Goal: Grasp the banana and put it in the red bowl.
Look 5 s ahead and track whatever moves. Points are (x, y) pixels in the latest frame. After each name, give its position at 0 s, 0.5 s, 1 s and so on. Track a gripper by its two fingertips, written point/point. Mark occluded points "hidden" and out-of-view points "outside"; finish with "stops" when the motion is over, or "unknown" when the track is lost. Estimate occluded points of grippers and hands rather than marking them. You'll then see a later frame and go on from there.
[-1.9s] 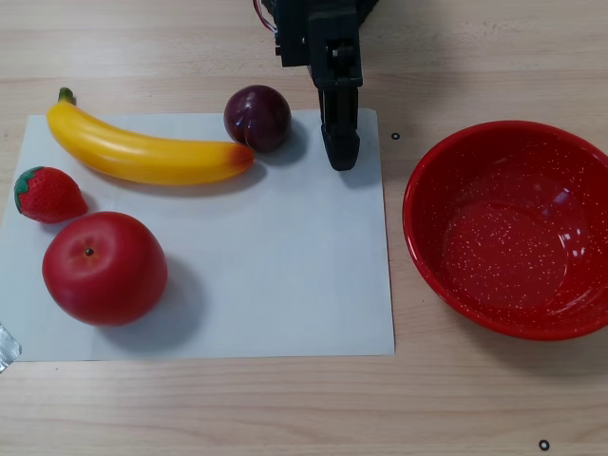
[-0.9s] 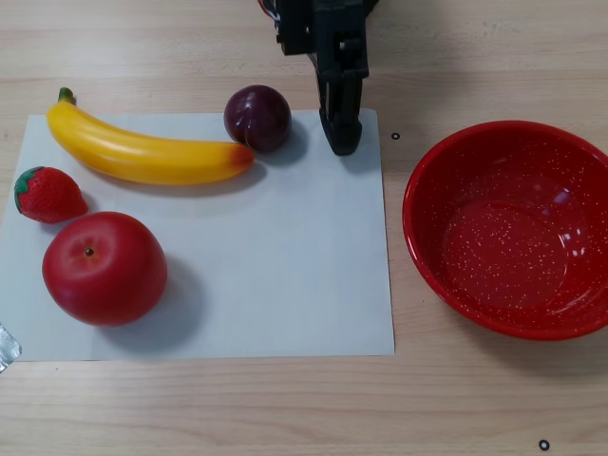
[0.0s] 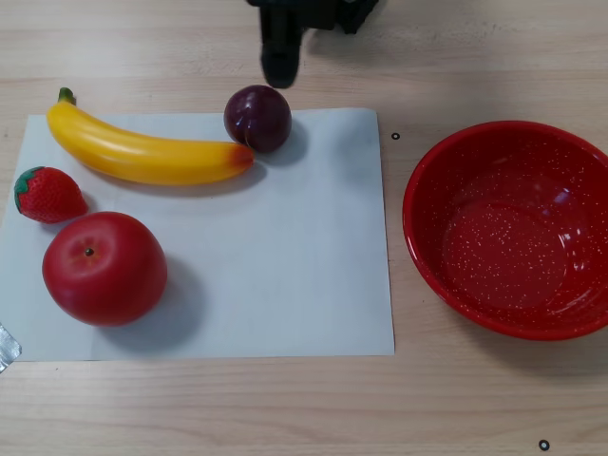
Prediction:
yellow banana: (143, 154) (143, 154) (143, 154) (143, 154) (143, 154) (143, 154) (134, 144) (125, 134) (117, 123) (106, 120) (139, 117)
black robot gripper: (279, 86)/(281, 81) (216, 77)/(219, 72) (122, 96)/(130, 89) (116, 139)/(140, 67) (126, 180)/(161, 76) (114, 211)/(150, 110) (110, 196)/(142, 108) (106, 182)/(134, 105) (103, 167)/(125, 103) (95, 165)/(118, 97) (133, 168)/(150, 97)

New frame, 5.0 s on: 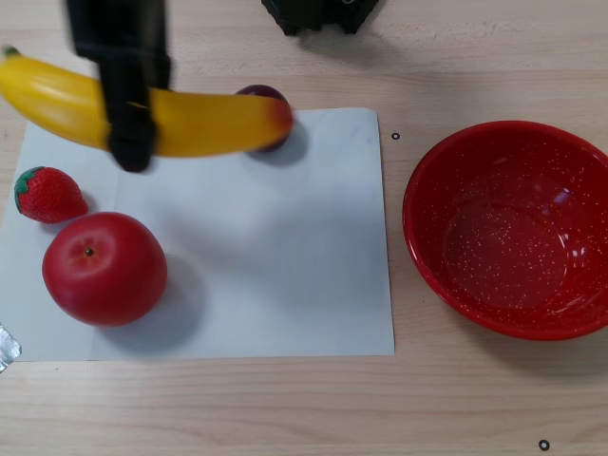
yellow banana: (139, 117) (325, 134) (479, 152) (534, 208) (526, 225) (543, 209) (539, 199) stops
black robot gripper: (133, 168)/(150, 97) (355, 178)/(331, 110) (529, 186)/(476, 128) (603, 226)/(540, 176) (589, 240)/(526, 191) (582, 205)/(517, 157) (532, 140)/(517, 130) (456, 88)/(450, 82) (376, 119)/(373, 112) (344, 164)/(343, 157) (344, 195)/(342, 187)

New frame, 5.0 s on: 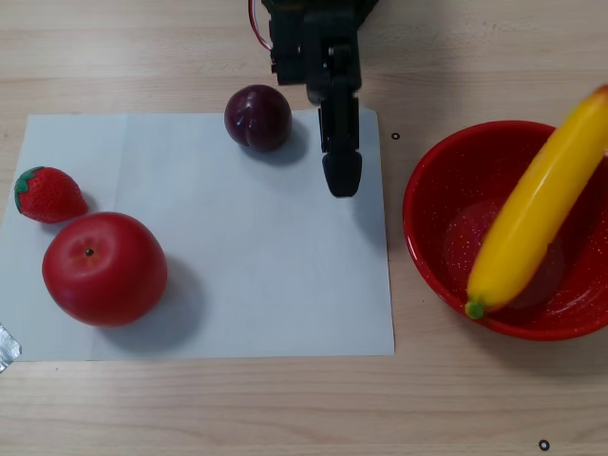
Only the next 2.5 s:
black robot gripper: (344, 195)/(342, 187) (339, 177)/(338, 170) (346, 168)/(344, 162) (347, 168)/(345, 162) (335, 168)/(334, 162) (347, 168)/(345, 162)

